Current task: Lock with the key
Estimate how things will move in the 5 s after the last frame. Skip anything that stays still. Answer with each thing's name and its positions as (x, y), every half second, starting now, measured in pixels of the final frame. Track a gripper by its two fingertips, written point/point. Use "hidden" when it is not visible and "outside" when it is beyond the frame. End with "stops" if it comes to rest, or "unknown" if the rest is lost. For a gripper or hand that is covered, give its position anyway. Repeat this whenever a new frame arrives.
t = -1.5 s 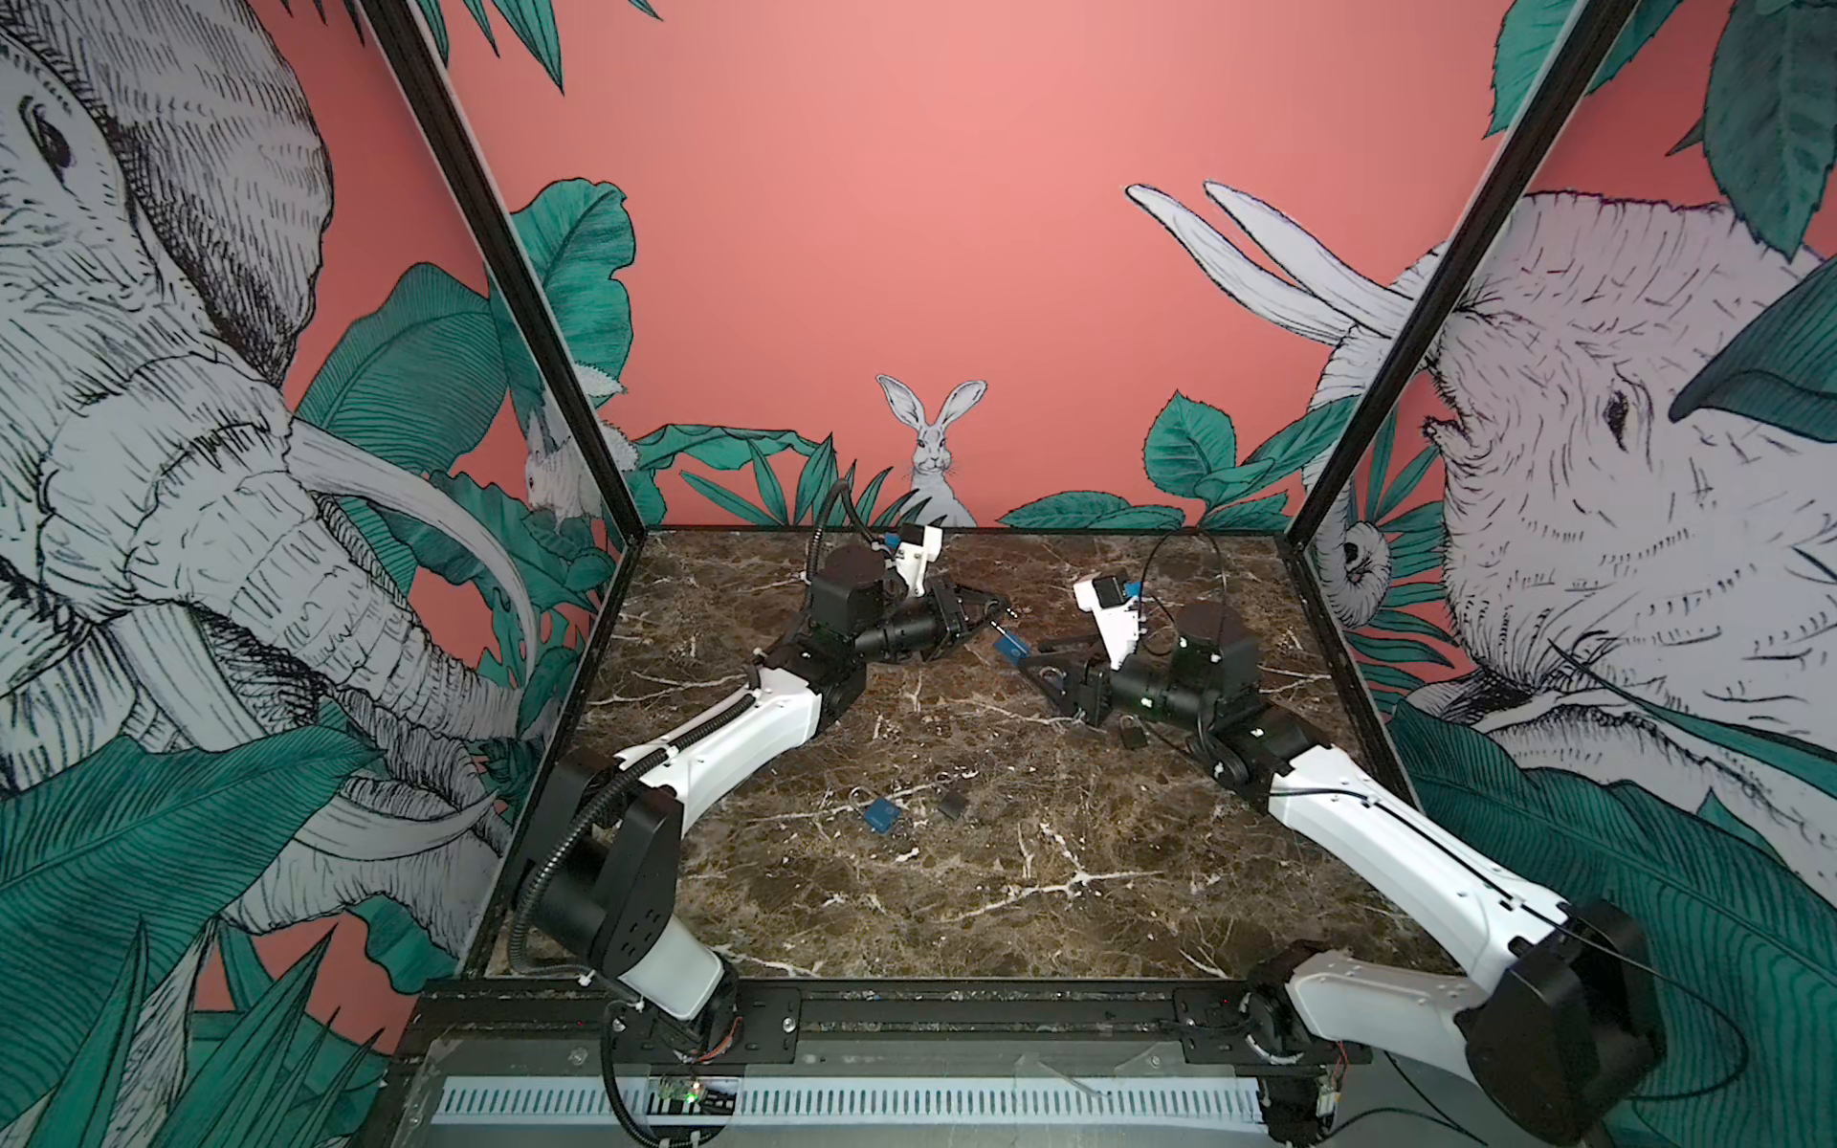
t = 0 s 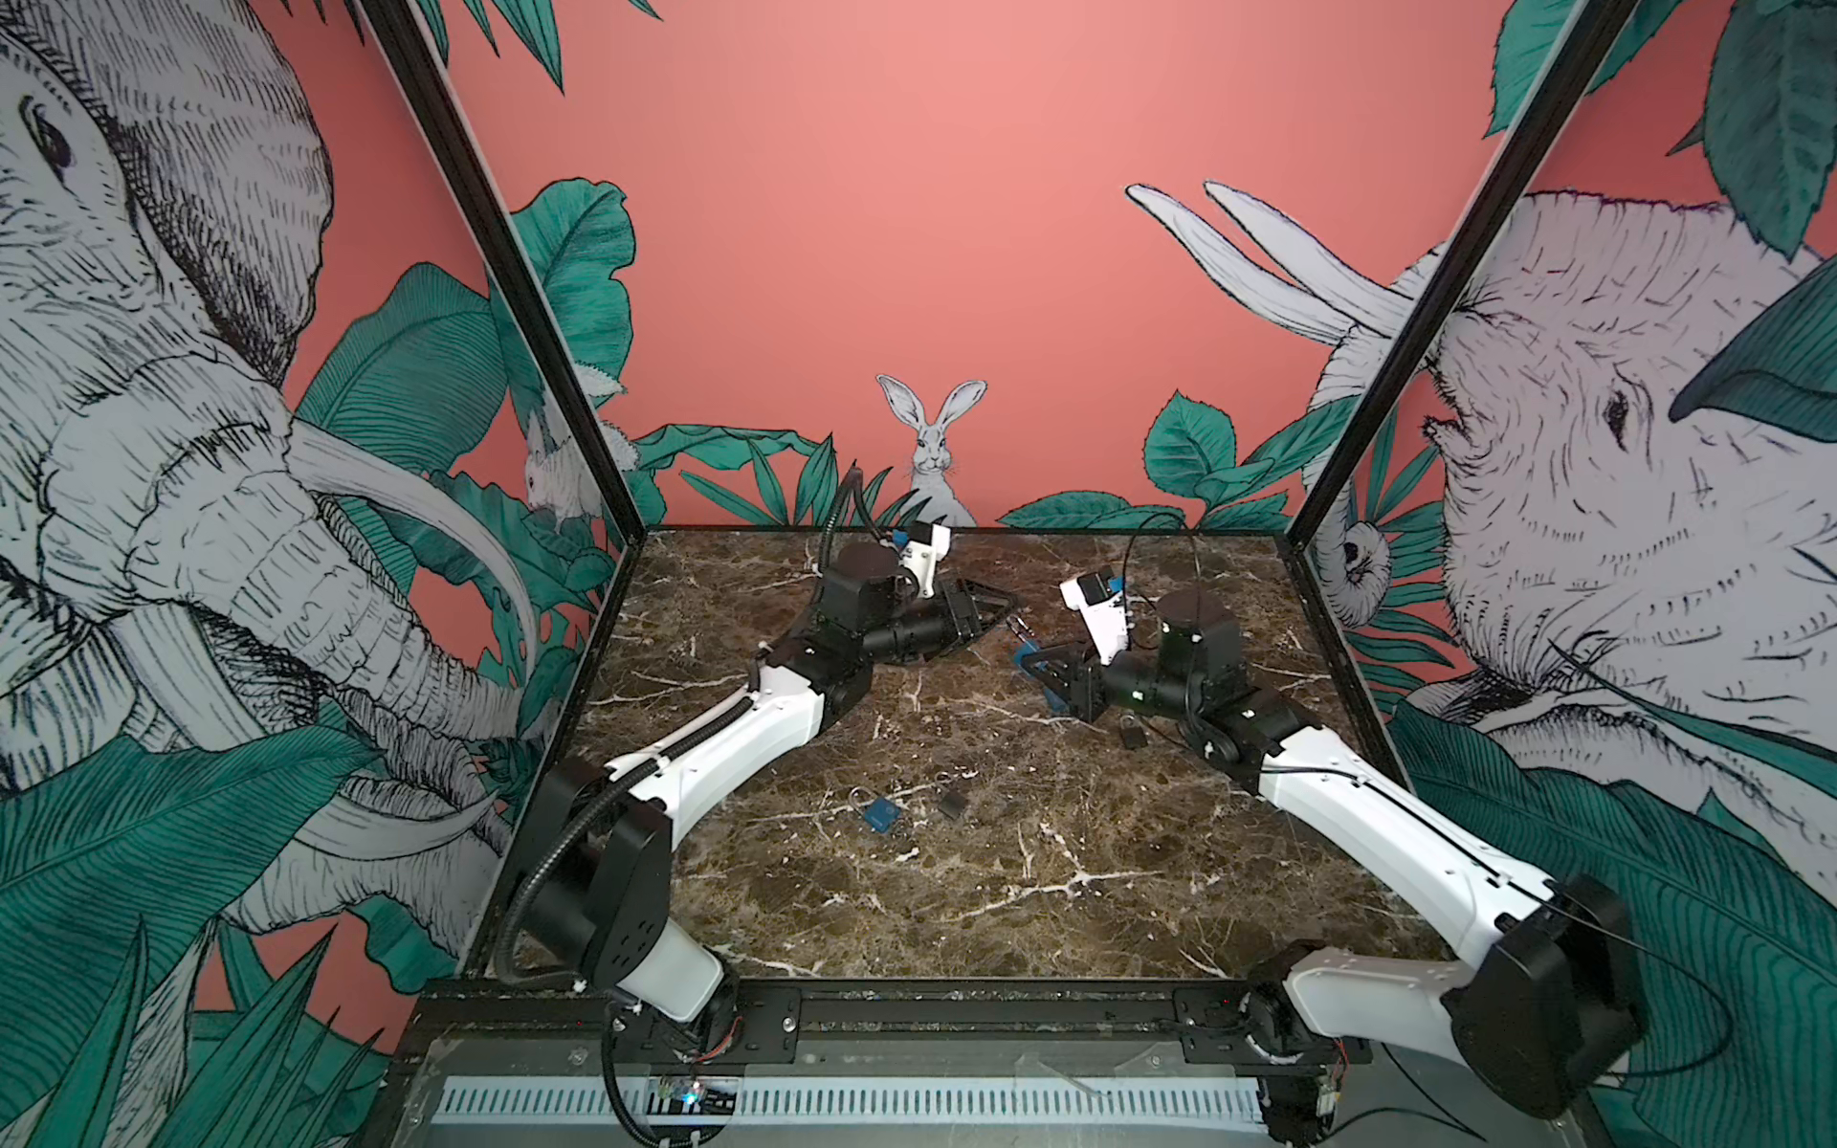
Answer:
blue padlock: (1025, 649) (1015, 661) (1005, 673) (998, 678) (996, 671) (995, 664) (993, 660) (993, 658) (996, 662) (1000, 669) (1004, 676)
robot's left gripper: (1002, 609)/(1014, 599) (956, 604)/(977, 604) (981, 628)/(999, 631) (985, 638)/(995, 640) (972, 634)/(979, 636) (974, 637)/(980, 639) (976, 640)/(978, 640) (977, 637)/(978, 637) (981, 641)/(983, 641) (987, 649)/(989, 650) (1000, 669)/(1003, 669)

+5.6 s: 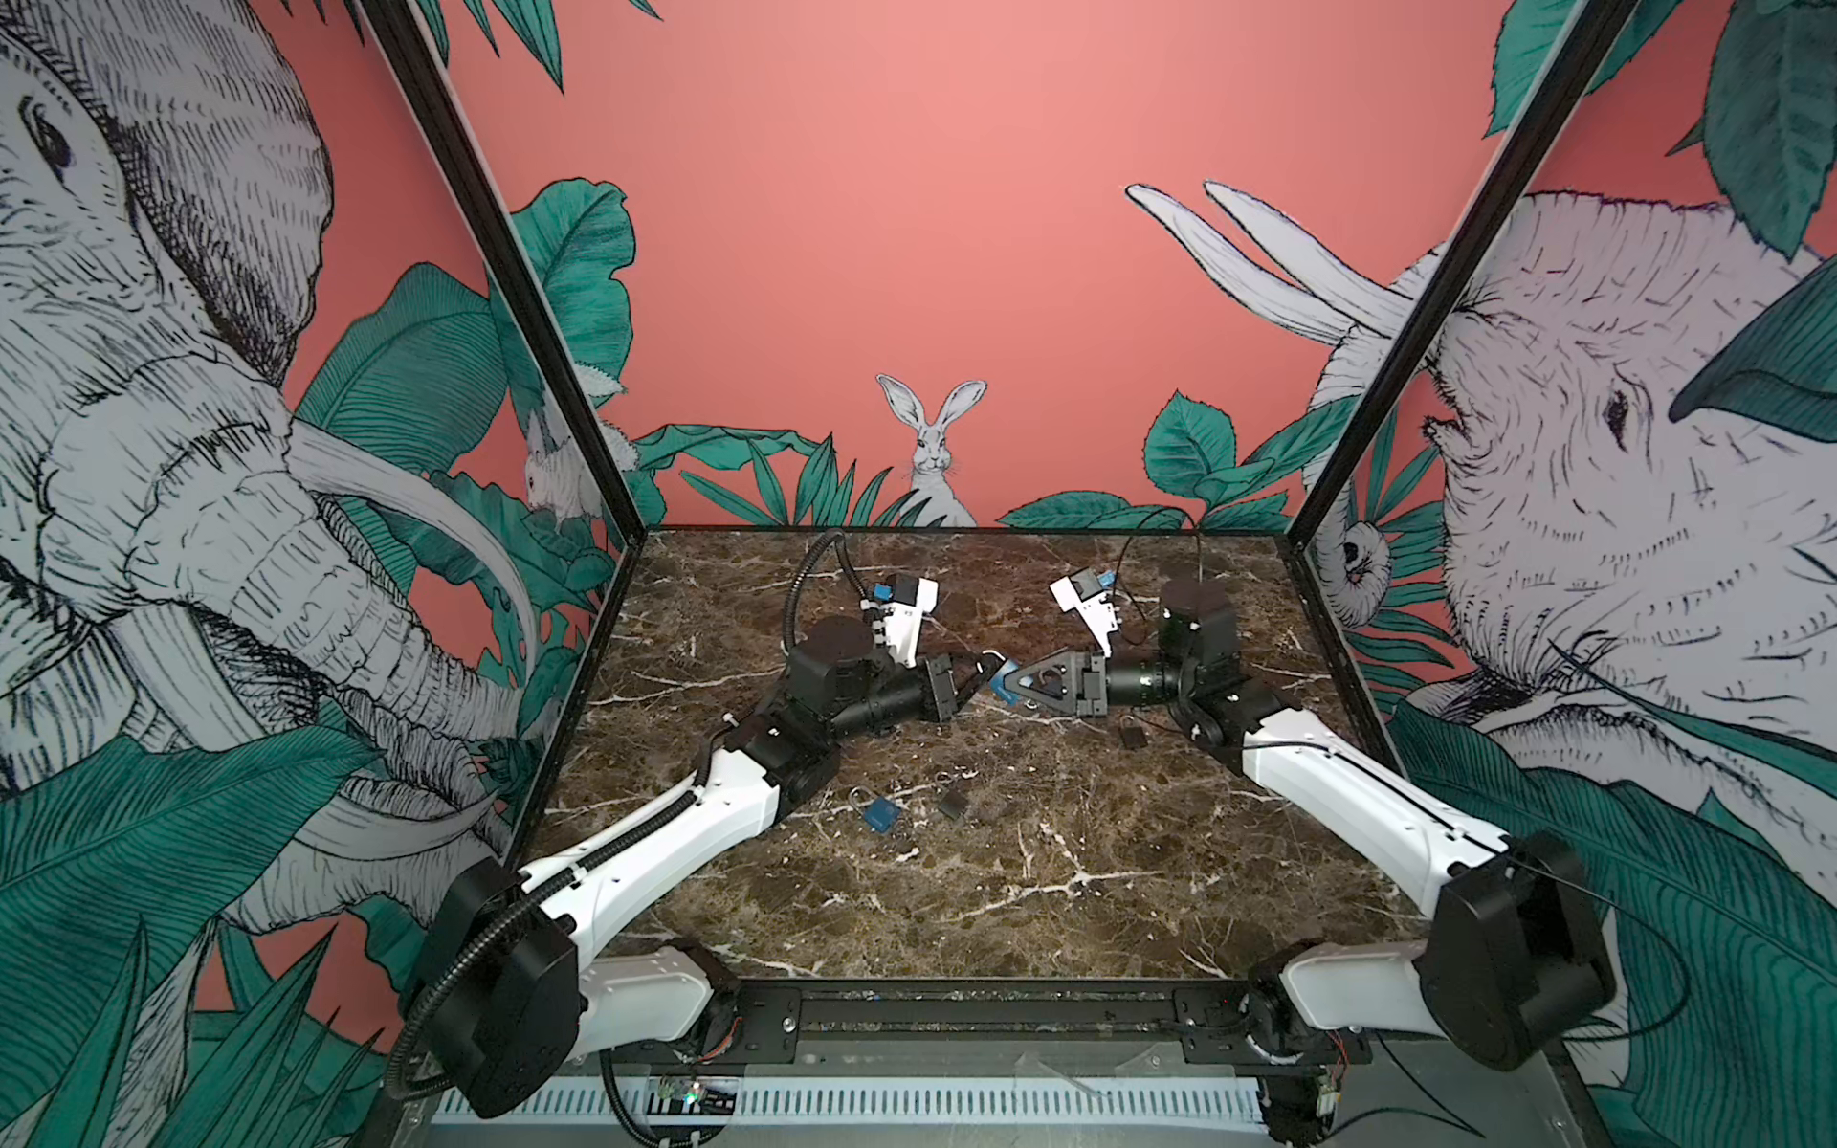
blue padlock: (1005, 680) (1000, 676) (991, 647) (997, 637) (994, 635) (957, 615) (976, 651) (1006, 698) (1028, 731) (1049, 764) (1063, 787)
robot's left gripper: (997, 669)/(1000, 669) (982, 663)/(984, 663) (975, 630)/(978, 631) (984, 622)/(986, 622) (982, 619)/(984, 619) (957, 611)/(959, 611) (925, 602)/(927, 602) (1002, 696)/(1004, 696) (1033, 763)/(1035, 763) (1056, 755)/(1059, 755) (1060, 770)/(1063, 770)
robot's right gripper: (1005, 681)/(1005, 681) (1033, 650)/(1037, 649) (1040, 641)/(1037, 642) (1019, 655)/(1017, 654) (1016, 658)/(1016, 658) (1013, 662)/(1013, 662) (1035, 659)/(1035, 659) (1087, 621)/(1087, 621) (1100, 632)/(1100, 632) stops

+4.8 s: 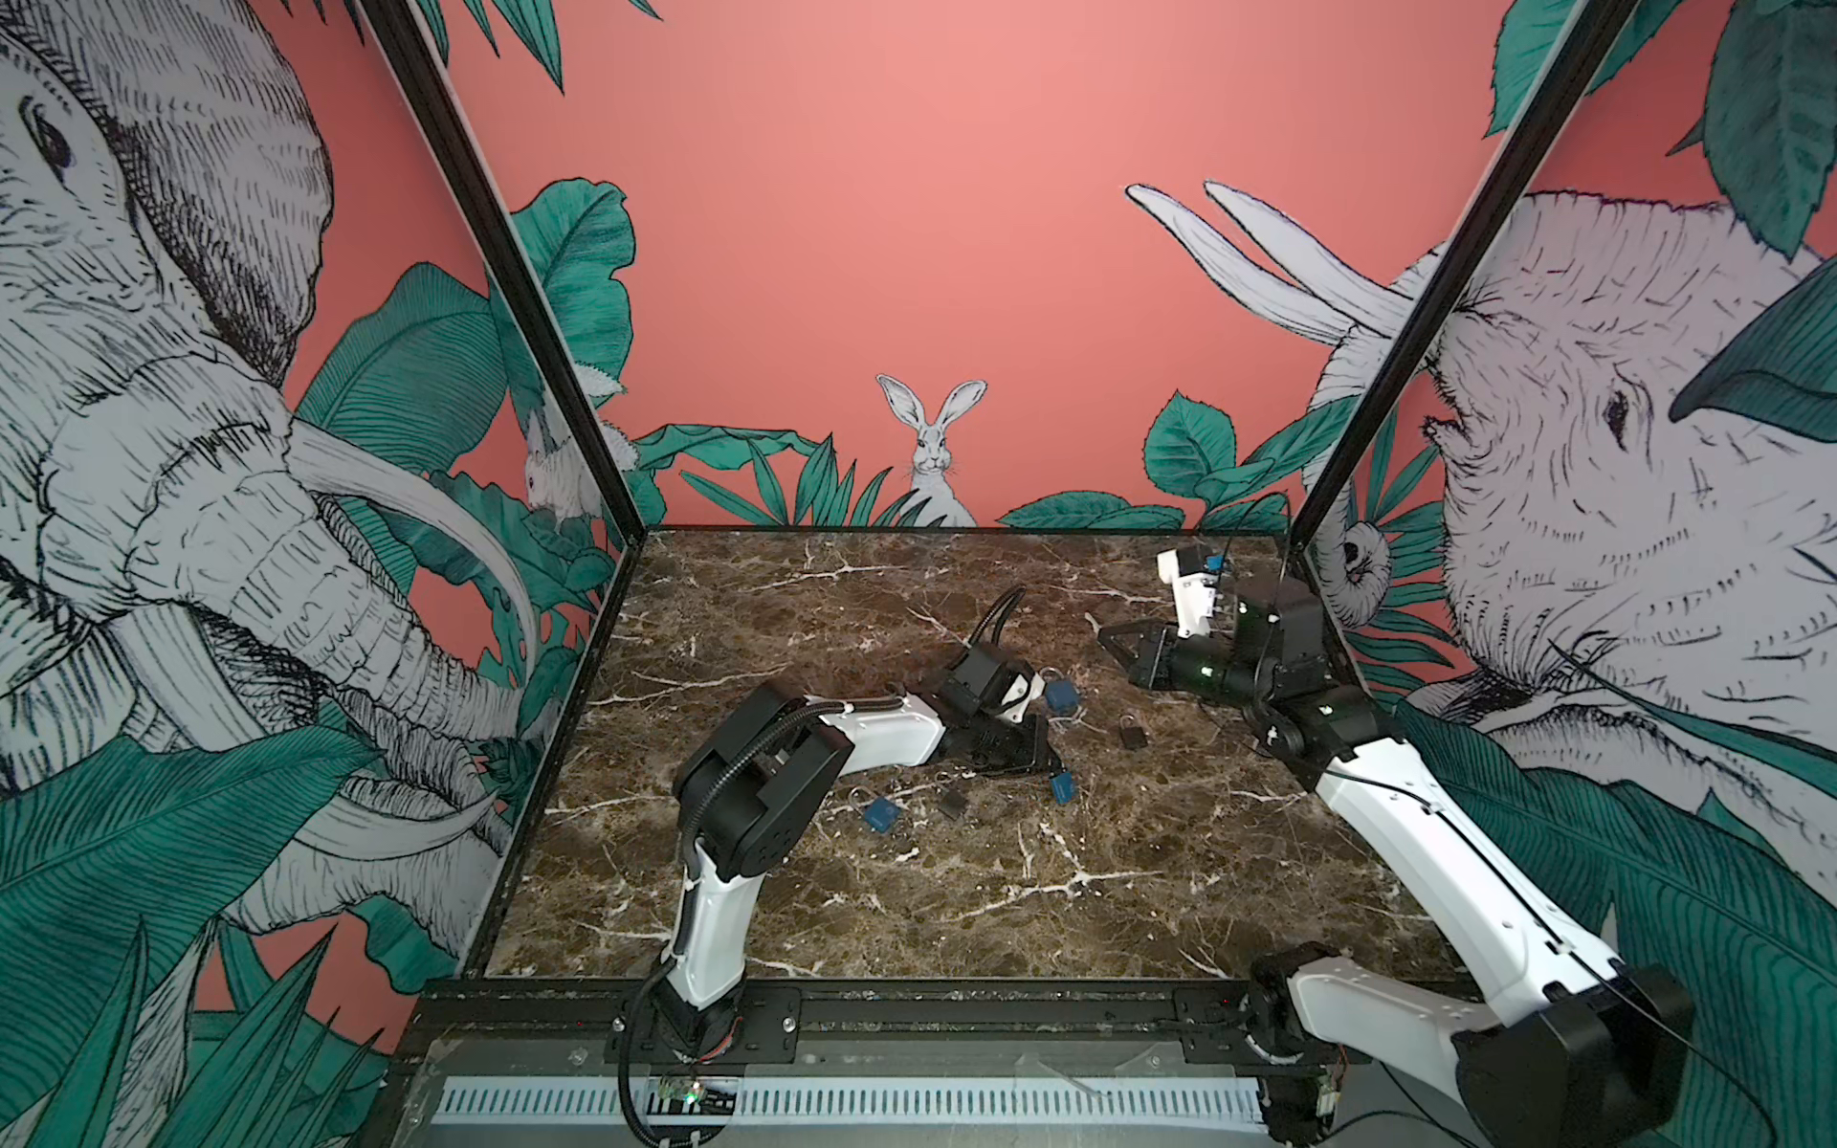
robot's left gripper: (1058, 768)/(1061, 767) (1058, 775)/(1068, 773) (1043, 775)/(1062, 772) (1024, 727)/(1043, 725) (961, 656)/(984, 657) (930, 647)/(955, 648) (928, 647)/(953, 647) (926, 646)/(952, 645) (921, 646)/(947, 646) (849, 675)/(876, 672) (796, 690)/(823, 683)
robot's right gripper: (1100, 634)/(1101, 634) (1100, 634)/(1100, 634) (1099, 642)/(1099, 642) (1106, 650)/(1106, 650) (1105, 706)/(1105, 706) (1088, 767)/(1088, 767) (1081, 776)/(1081, 776) (1078, 785)/(1083, 785) (1071, 775)/(1085, 774) (992, 784)/(1014, 768) (945, 816)/(963, 793)

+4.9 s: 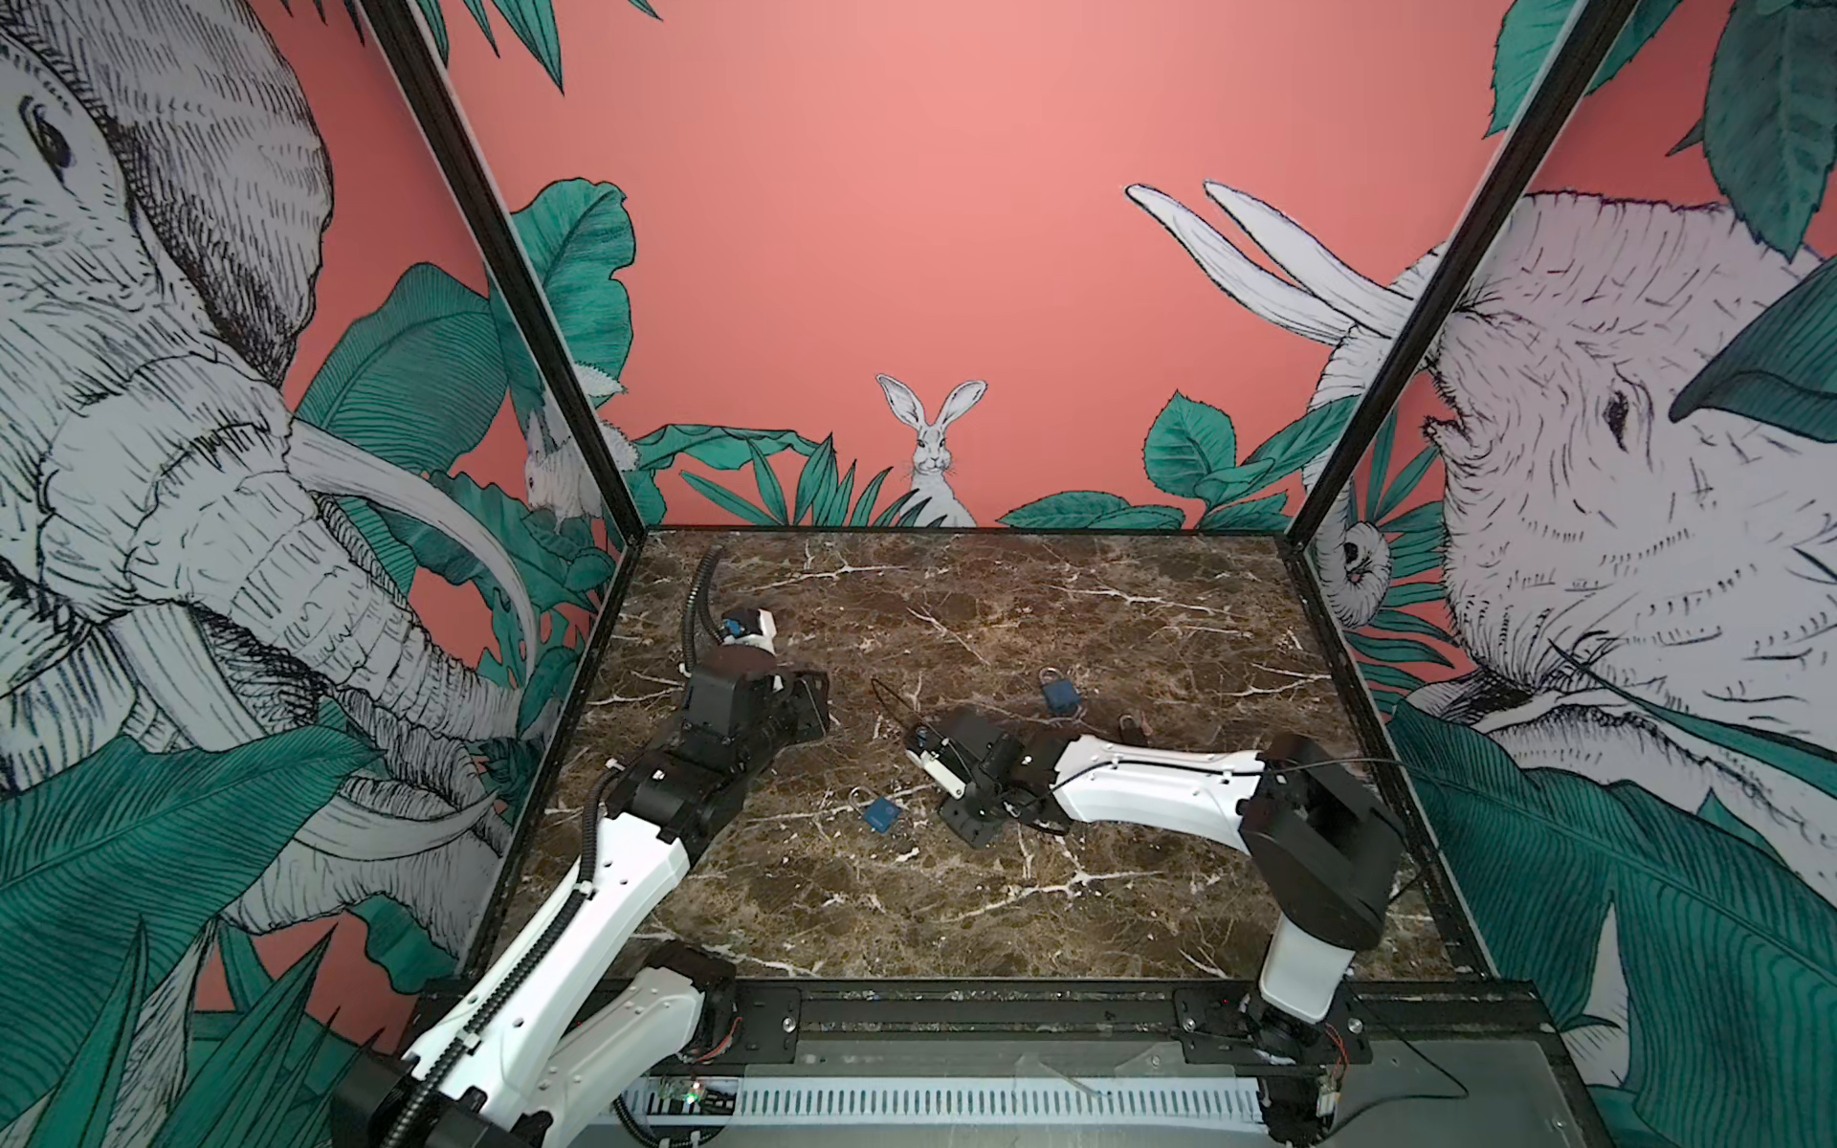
robot's left gripper: (799, 687)/(825, 679) (795, 695)/(822, 687) (794, 695)/(820, 687) (795, 697)/(821, 688) (799, 698)/(825, 690) (843, 701)/(861, 697) (925, 696)/(942, 694) (958, 681)/(973, 680) (970, 687)/(982, 686) (978, 685)/(986, 684) (985, 682)/(986, 681)
robot's right gripper: (949, 816)/(968, 794) (945, 815)/(960, 796) (946, 817)/(959, 798) (943, 812)/(952, 798) (948, 808)/(958, 793) (956, 746)/(967, 730) (972, 723)/(984, 707) stops

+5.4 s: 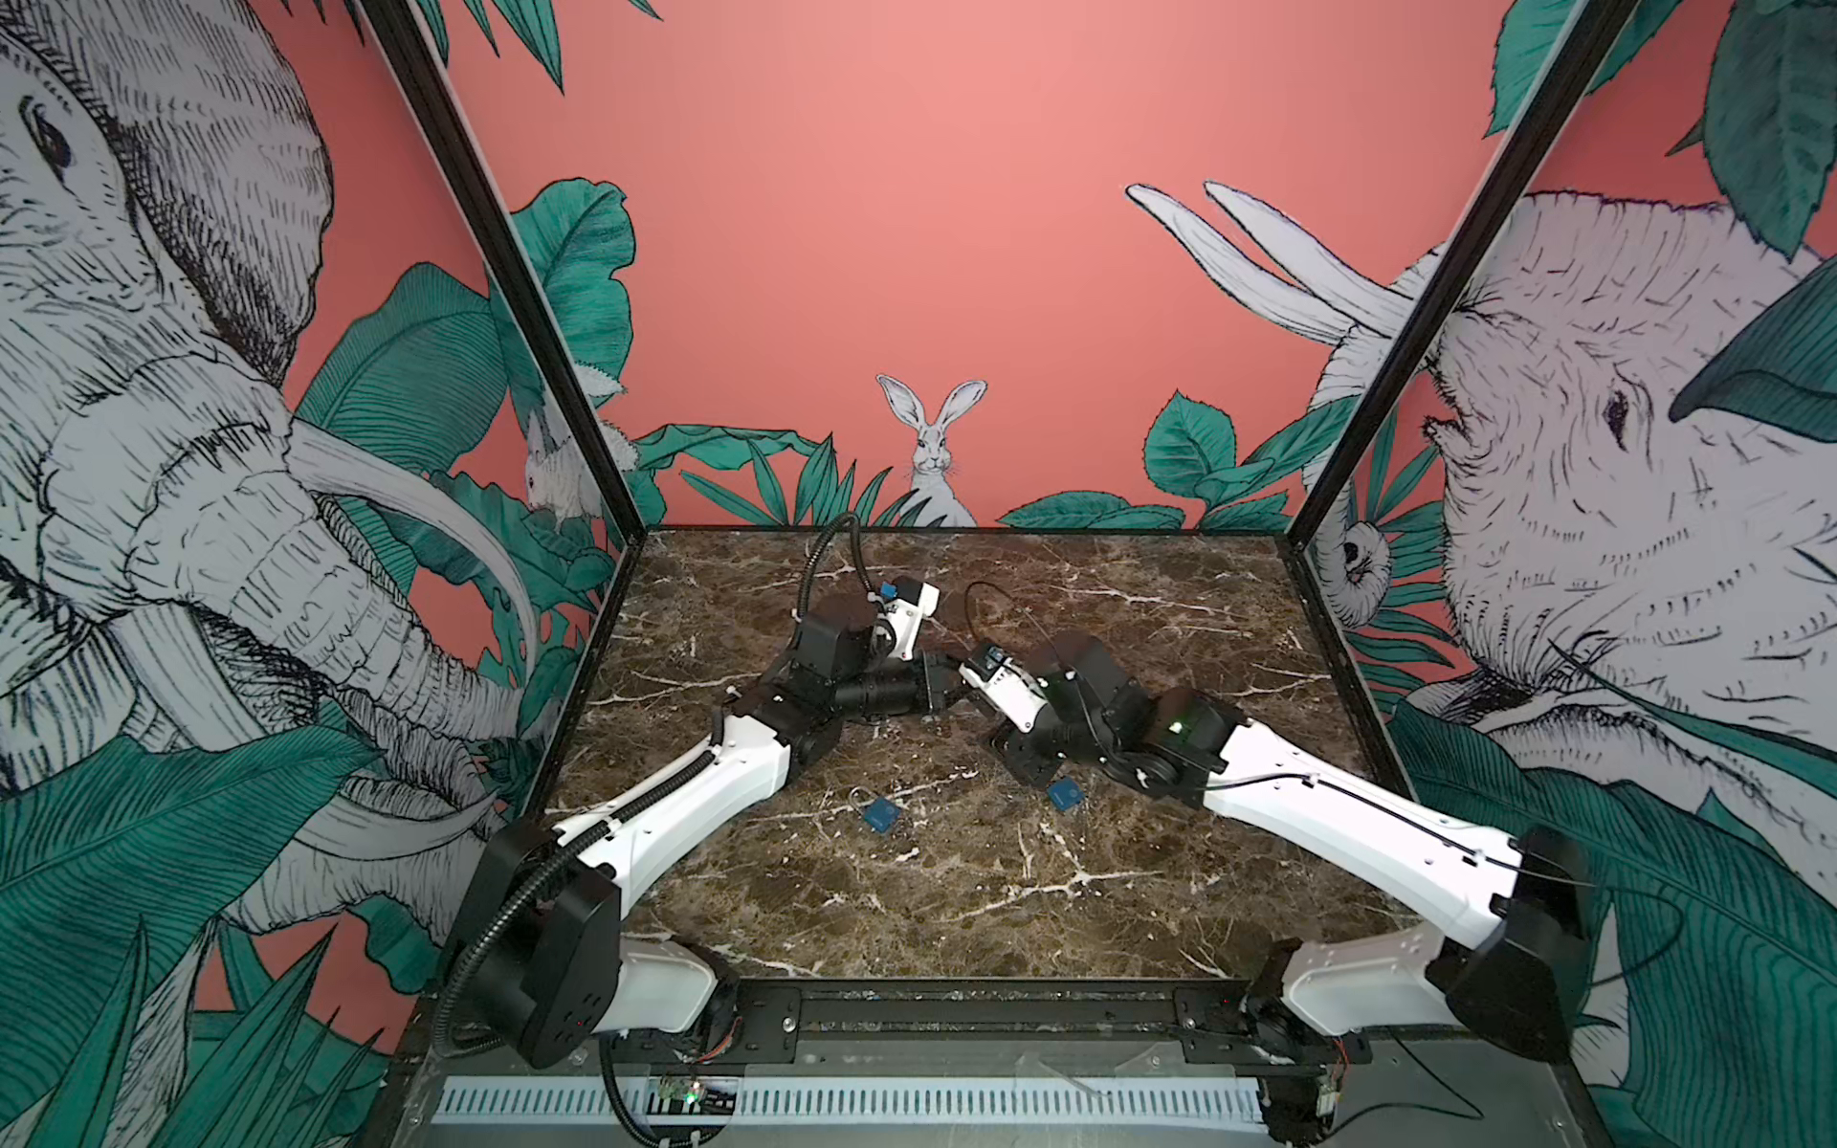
robot's left gripper: (982, 676)/(984, 676) (983, 632)/(985, 632) (992, 612)/(993, 611) (995, 613)/(996, 612) (998, 604)/(999, 603) (1001, 602)/(1003, 601) (931, 592)/(953, 580) (940, 600)/(959, 603) (986, 630)/(999, 634) (980, 646)/(993, 650) (960, 638)/(971, 642)
robot's right gripper: (981, 737)/(1011, 704) (1035, 691)/(1064, 668) (1002, 669)/(1022, 648) (996, 652)/(1006, 639) (996, 646)/(1006, 634) (996, 641)/(998, 638) (1005, 651)/(1007, 649) (996, 678)/(998, 675) stops

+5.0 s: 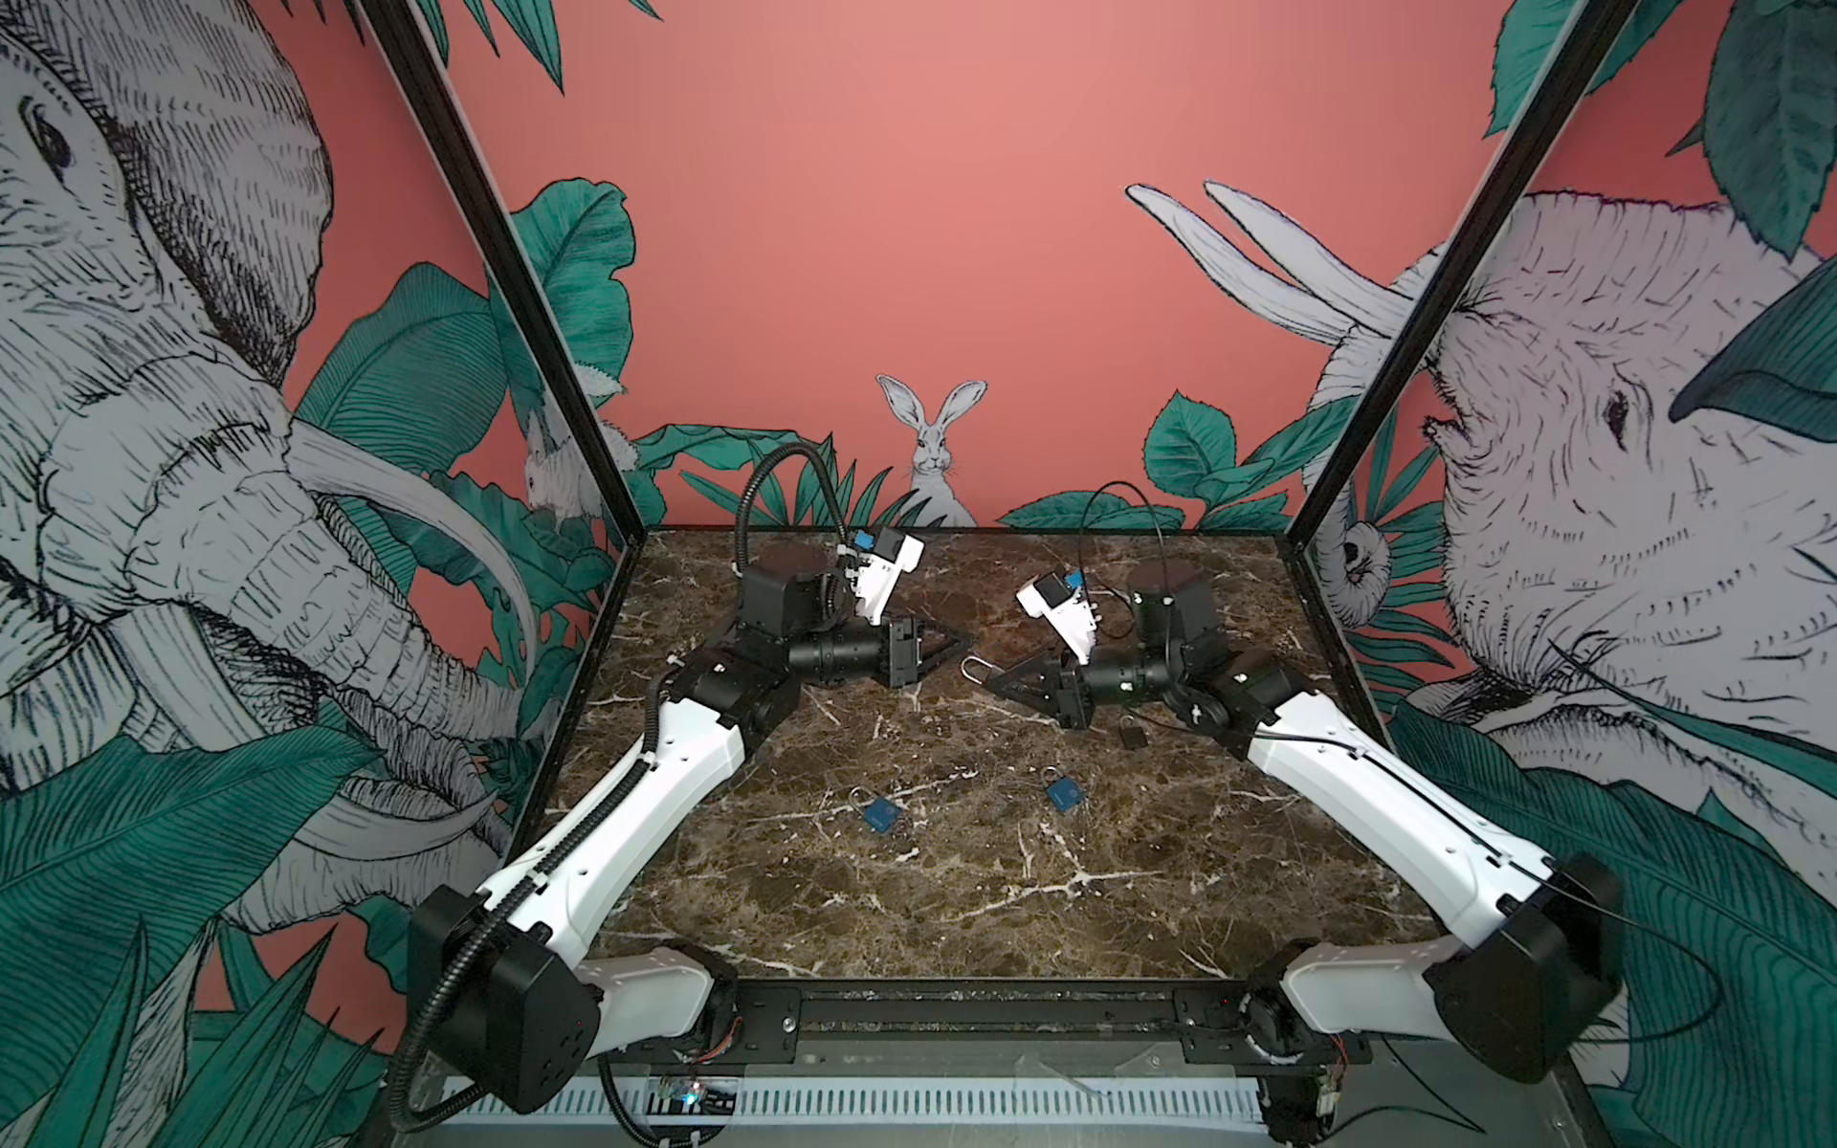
robot's left gripper: (960, 638)/(971, 642) (964, 651)/(973, 655) (966, 656)/(973, 659) (970, 657)/(971, 657) (972, 654)/(973, 655) (973, 648)/(974, 649) (977, 657)/(979, 658) stops

